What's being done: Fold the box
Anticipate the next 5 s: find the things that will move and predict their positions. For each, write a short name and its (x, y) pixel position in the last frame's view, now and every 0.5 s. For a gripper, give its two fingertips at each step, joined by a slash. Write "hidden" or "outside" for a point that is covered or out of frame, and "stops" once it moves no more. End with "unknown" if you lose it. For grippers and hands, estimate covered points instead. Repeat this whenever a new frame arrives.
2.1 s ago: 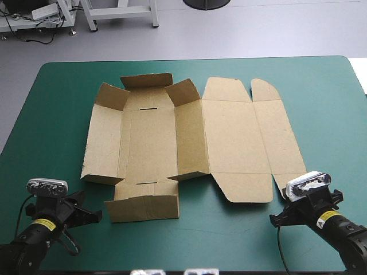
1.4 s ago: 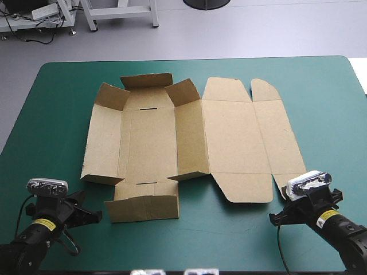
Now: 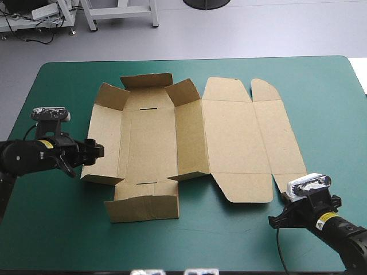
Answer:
brown cardboard box: (191, 144) (191, 144) (191, 144) (191, 144) (191, 144) (191, 144) (191, 144) (191, 149) (190, 175) (183, 187) (180, 187)
left gripper: (92, 141)/(100, 147) (79, 147)/(94, 145) (81, 154)/(97, 148) (86, 159)/(102, 151) (93, 162)/(106, 155) (99, 163)/(109, 158) (100, 161)/(106, 158) (99, 156)/(102, 155) (102, 152)/(105, 153) (106, 145)/(109, 147) (117, 137)/(119, 139)
right gripper: (283, 194)/(287, 192) (283, 197)/(287, 196) (283, 199)/(287, 198) (283, 200)/(287, 199) (283, 200)/(287, 199) (283, 201)/(287, 200) (283, 201)/(287, 200) (283, 203)/(287, 201) (283, 206)/(287, 205) (281, 206)/(285, 205) (280, 205)/(284, 203)

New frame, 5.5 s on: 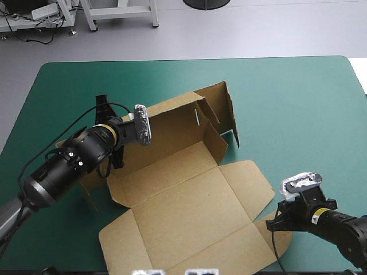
left gripper: (127, 129)/(128, 132) (134, 132)/(135, 135) stops
right gripper: (279, 203)/(283, 202) (267, 168)/(270, 167) (239, 105)/(242, 103) (226, 88)/(229, 87) (228, 94)/(231, 93) (231, 105)/(234, 104) (236, 117)/(239, 116) (233, 127)/(235, 124) (230, 134)/(231, 131) (221, 137)/(222, 134) (210, 139)/(212, 136)

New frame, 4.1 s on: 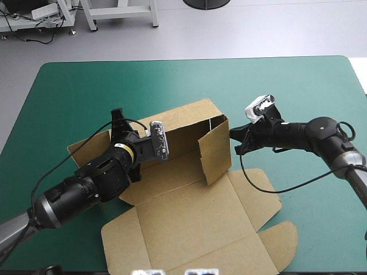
left gripper: (132, 133)/(134, 136) (132, 133)/(134, 136) (132, 133)/(134, 136) (132, 133)/(134, 136) (133, 132)/(135, 138) (138, 133)/(143, 150) (150, 144)/(159, 174) (153, 147)/(166, 178) (108, 120)/(128, 140) (24, 89)/(49, 94) (38, 117)/(51, 123)
right gripper: (229, 135)/(230, 132) (219, 137)/(220, 134) (208, 139)/(210, 137) (207, 133)/(213, 130) (211, 130)/(219, 128) (213, 129)/(217, 128) (212, 129)/(217, 128) (212, 130)/(217, 128) (213, 130)/(218, 129) (214, 131)/(218, 129) (227, 135)/(231, 133)

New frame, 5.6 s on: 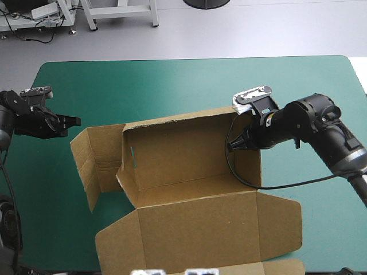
brown cardboard box: (190, 194) (196, 198) (197, 196) (199, 195) (200, 194) (200, 194) (200, 194) (200, 194) (200, 194) (212, 186) (230, 174)
left gripper: (59, 129)/(67, 135) (60, 131)/(68, 136) (63, 132)/(70, 137) (67, 134)/(75, 139) (68, 134)/(75, 139) (68, 134)/(76, 139) (69, 133)/(77, 138) (70, 133)/(78, 138) (71, 132)/(78, 137) (77, 130)/(83, 134) (84, 128)/(89, 130)
right gripper: (243, 139)/(247, 137) (242, 142)/(246, 140) (240, 139)/(244, 137) (239, 139)/(250, 136) (242, 128)/(257, 123) (241, 134)/(258, 130) (240, 139)/(257, 135) (240, 140)/(255, 136) (239, 142)/(253, 138) (253, 132)/(264, 129) (273, 118)/(281, 116)

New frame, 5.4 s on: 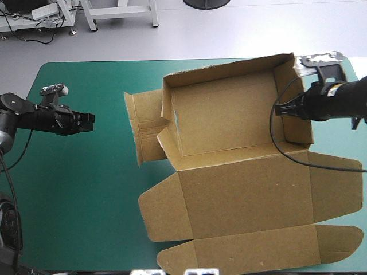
brown cardboard box: (242, 166) (220, 151) (209, 143) (215, 146) (221, 149) (224, 158) (217, 159) (214, 159) (210, 155) (201, 152) (192, 158)
left gripper: (89, 125)/(93, 127) (107, 122)/(111, 123) (123, 117)/(125, 119) (134, 111)/(135, 113) (145, 105)/(145, 107) (153, 106)/(153, 109) (154, 112)/(154, 115) (151, 109)/(151, 113) (149, 105)/(149, 109) (149, 99)/(150, 103) (144, 101)/(148, 103)
right gripper: (288, 108)/(293, 107) (282, 97)/(288, 95) (279, 91)/(285, 89) (279, 91)/(284, 90) (279, 92)/(284, 90) (272, 96)/(277, 94) (261, 97)/(267, 96) (257, 96)/(263, 95) (256, 94)/(262, 93) (250, 94)/(256, 92) (239, 98)/(244, 96)

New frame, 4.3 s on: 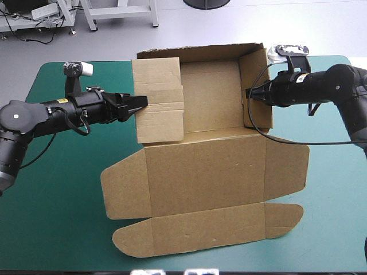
brown cardboard box: (204, 150) (196, 155) (185, 163) (184, 163) (185, 169) (184, 185) (182, 196) (182, 200) (182, 200) (183, 197) (183, 195)
left gripper: (147, 100)/(147, 103) (151, 99)/(153, 102) (133, 103)/(139, 104) (127, 104)/(133, 105) (127, 110)/(133, 111) (130, 125)/(135, 126) (133, 138)/(138, 138) (134, 144)/(141, 145) (131, 144)/(145, 146) (130, 142)/(148, 146) (125, 125)/(144, 125)
right gripper: (255, 92)/(260, 91) (244, 96)/(249, 94) (231, 102)/(236, 100) (230, 103)/(235, 102) (232, 109)/(237, 108) (231, 124)/(236, 123) (229, 138)/(234, 137) (227, 145)/(234, 143) (222, 144)/(235, 141) (220, 140)/(238, 135) (226, 131)/(244, 126)

